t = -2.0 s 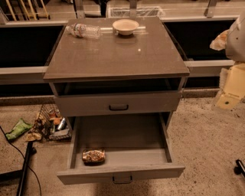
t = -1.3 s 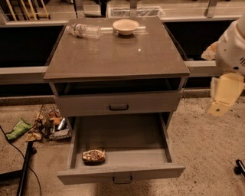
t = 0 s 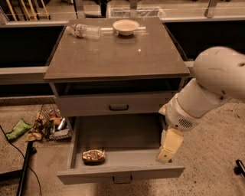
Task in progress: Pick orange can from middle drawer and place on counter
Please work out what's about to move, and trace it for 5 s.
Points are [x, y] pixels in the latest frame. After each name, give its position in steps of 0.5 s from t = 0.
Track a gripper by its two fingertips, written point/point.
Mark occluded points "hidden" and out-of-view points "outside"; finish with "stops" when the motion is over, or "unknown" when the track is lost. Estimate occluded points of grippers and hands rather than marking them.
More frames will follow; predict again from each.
robot gripper: [161, 162]/[160, 112] [147, 171]/[147, 124] [131, 174]/[133, 133] [131, 172]/[132, 132] [127, 166]/[124, 128] [118, 160]/[115, 125] [107, 157]/[108, 123] [100, 158]/[101, 125] [99, 159]/[100, 127] [97, 162]/[98, 131] [93, 163]/[95, 136]

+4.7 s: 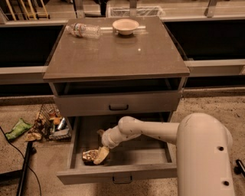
orange can: [94, 156] [91, 156] [91, 154] [91, 150] [95, 149] [96, 147] [90, 144] [84, 141] [85, 140] [82, 120] [77, 105]
robot gripper: [96, 163]/[98, 132] [91, 164]/[93, 138] [91, 161]/[92, 142] [92, 158]/[93, 144] [95, 157]/[96, 142] [97, 155]/[97, 140] [92, 153]/[91, 136] [87, 150]/[86, 132] [87, 149]/[86, 131] [85, 130]/[83, 110] [83, 115]/[79, 93]

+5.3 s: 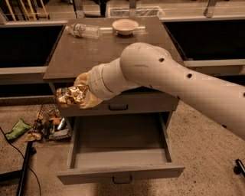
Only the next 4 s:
orange can: [73, 96] [70, 87] [66, 72] [61, 54] [56, 37] [58, 41] [60, 46] [62, 48] [64, 47]
robot gripper: [81, 107]/[75, 83] [77, 98]/[72, 74] [72, 83]/[69, 60] [67, 65]/[65, 44] [61, 47]/[60, 28] [63, 51]/[63, 33] [65, 55]/[66, 38] [66, 57]/[67, 40] [66, 57]/[68, 40]

